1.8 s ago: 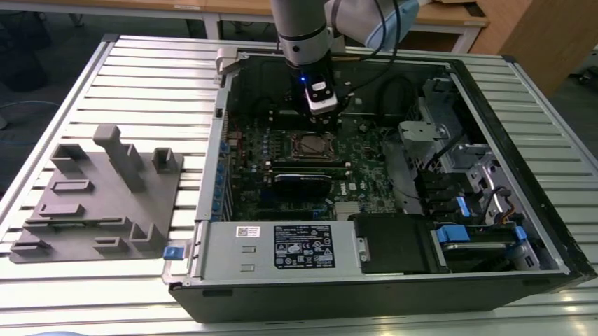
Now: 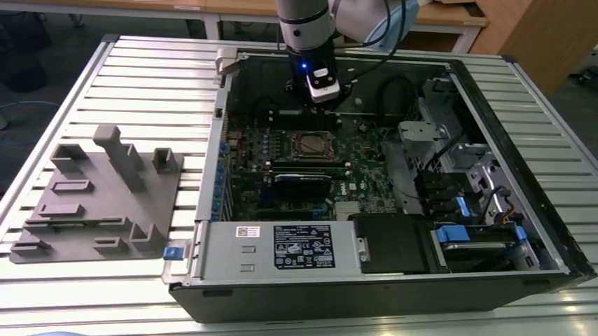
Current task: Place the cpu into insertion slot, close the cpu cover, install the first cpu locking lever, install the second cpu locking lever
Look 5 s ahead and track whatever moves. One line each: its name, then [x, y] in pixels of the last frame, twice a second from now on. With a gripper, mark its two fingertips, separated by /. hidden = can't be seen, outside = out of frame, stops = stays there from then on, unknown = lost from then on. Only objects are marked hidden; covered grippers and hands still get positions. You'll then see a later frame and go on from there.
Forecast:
gripper: [324, 123]/[324, 123] [324, 123]/[323, 123] [318, 125]/[318, 124] [312, 125]/[312, 125] stops

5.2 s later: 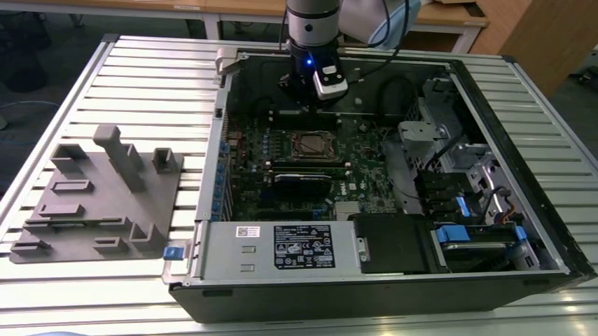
gripper: [314, 122]/[313, 122] [314, 123]/[313, 123] [314, 125]/[314, 125] [314, 127]/[314, 127] [314, 130]/[314, 130] stops

